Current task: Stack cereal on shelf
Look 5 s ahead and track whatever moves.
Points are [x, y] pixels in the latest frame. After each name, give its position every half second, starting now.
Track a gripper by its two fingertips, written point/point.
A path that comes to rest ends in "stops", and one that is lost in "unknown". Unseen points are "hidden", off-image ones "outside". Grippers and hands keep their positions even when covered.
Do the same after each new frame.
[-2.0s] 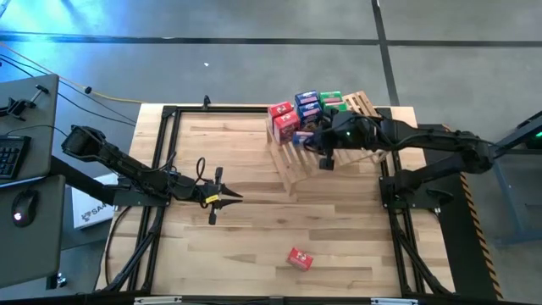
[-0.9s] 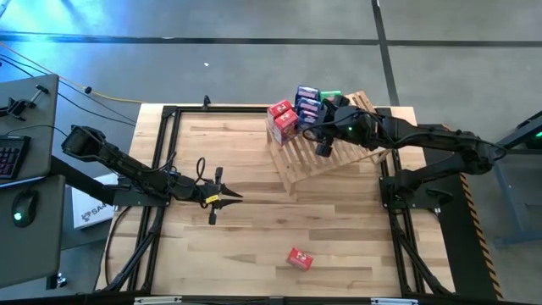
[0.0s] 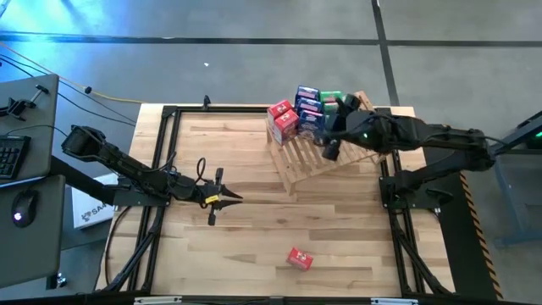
red cereal box: [300, 259] [300, 259] [300, 259] [300, 259] [300, 259] [300, 259] [300, 259] [300, 257] [298, 240] [294, 199] [290, 158]
robot's right gripper: [314, 128]/[321, 112] [317, 147]/[318, 146] [318, 133]/[318, 133] [318, 132]/[318, 132] [313, 205]/[313, 204] [299, 261]/[302, 243] [291, 263]/[298, 245] [296, 262]/[301, 249] [294, 254]/[296, 245] [288, 205]/[286, 196] [290, 159]/[288, 150]

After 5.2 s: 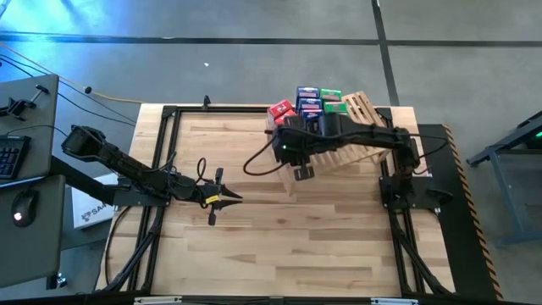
red cereal box: [289, 141] [288, 138] [288, 135] [287, 132] [288, 129] stops
red cereal box: [286, 126] [285, 124] [284, 122] [284, 120] [284, 117] stops
robot's left gripper: [243, 199]/[242, 202] [243, 199]/[242, 202] [243, 199]/[242, 202] [243, 199]/[242, 202] [243, 199]/[242, 202] [243, 199]/[242, 202] [243, 199]/[243, 202] [243, 198]/[243, 200] [243, 197]/[243, 199] [246, 179]/[246, 181] [246, 117]/[246, 117]
robot's right gripper: [289, 155]/[288, 147] [289, 154]/[287, 145] [290, 151]/[289, 139] [292, 141]/[291, 129] [294, 136]/[294, 124] [293, 137]/[293, 123] [297, 150]/[297, 141] [299, 142]/[299, 141] [300, 137]/[300, 137] [310, 160]/[310, 160] [315, 170]/[315, 170]

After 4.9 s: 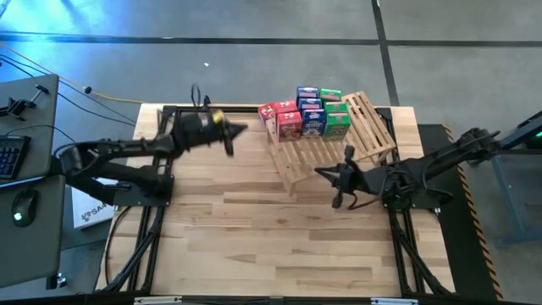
red cereal box: [270, 114] [270, 114] [270, 114] [270, 114] [270, 115] [269, 115] [269, 116] [270, 117] [266, 123] [261, 130] [257, 135]
robot's left gripper: [248, 128]/[248, 128] [252, 97]/[254, 101] [260, 101]/[264, 108] [259, 103]/[263, 109] [260, 105]/[262, 109] [259, 109]/[259, 109] [258, 107]/[258, 107] [266, 114]/[266, 116] [255, 127]/[255, 127] [241, 128]/[241, 129] [261, 125]/[262, 126]

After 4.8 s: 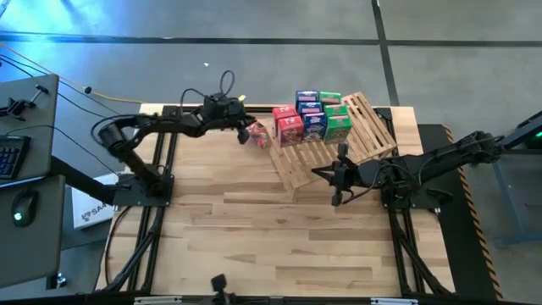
red cereal box: [257, 134] [257, 136] [249, 167] [241, 199] [240, 204] [243, 203] [246, 202] [250, 201] [253, 201] [258, 201] [263, 201]
robot's left gripper: [254, 118]/[255, 120] [259, 129]/[259, 129] [251, 146]/[251, 146] [243, 192]/[243, 192] [218, 211]/[219, 220] [218, 201]/[223, 212] [228, 201]/[230, 207] [234, 202]/[234, 202] [233, 203]/[237, 212] [236, 201]/[239, 210] [244, 205]/[244, 206]
robot's right gripper: [312, 170]/[312, 170] [312, 170]/[312, 170] [312, 170]/[312, 170] [312, 173]/[312, 173] [311, 179]/[311, 179] [311, 179]/[311, 179] [311, 179]/[311, 179] [312, 182]/[312, 182] [303, 212]/[302, 203] [284, 226]/[284, 225] [272, 215]/[272, 215]

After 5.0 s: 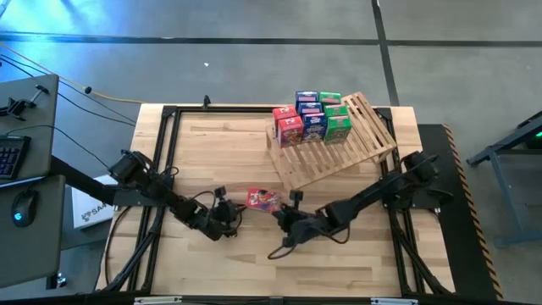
red cereal box: [263, 201] [263, 200] [263, 200] [262, 202] [259, 210] [257, 218] stops
robot's left gripper: [244, 205]/[244, 206] [242, 213]/[242, 214] [239, 216]/[239, 217] [239, 209]/[241, 218] [240, 206]/[242, 217] [244, 210]/[245, 215] [241, 224]/[241, 224] [246, 215]/[246, 215] [251, 213]/[251, 214] stops
robot's right gripper: [272, 215]/[272, 215] [265, 216]/[265, 216] [262, 208]/[262, 208] [264, 209]/[264, 209] [256, 221]/[256, 221] [252, 228]/[252, 228] [274, 240]/[274, 240] [279, 225]/[279, 225] [274, 213]/[274, 213] [271, 215]/[271, 215] [266, 210]/[266, 210]

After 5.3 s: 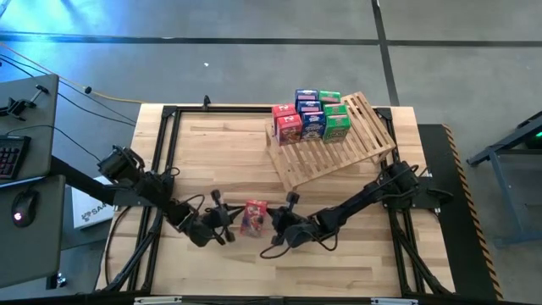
red cereal box: [254, 218] [252, 215] [248, 216] [245, 217] [245, 220] stops
robot's left gripper: [246, 206]/[246, 207] [242, 205]/[243, 206] [240, 209]/[240, 210] [240, 208]/[240, 209] [236, 211]/[236, 212] [236, 212]/[236, 212] [238, 214]/[238, 214] [241, 215]/[241, 215] [232, 198]/[232, 198] [242, 206]/[242, 206] [246, 209]/[246, 209]
robot's right gripper: [266, 209]/[266, 209] [263, 208]/[263, 208] [261, 213]/[261, 213] [259, 213]/[259, 213] [258, 217]/[258, 217] [258, 221]/[258, 221] [258, 221]/[258, 221] [263, 222]/[263, 222] [267, 223]/[267, 223] [262, 225]/[262, 225] [260, 220]/[260, 220]

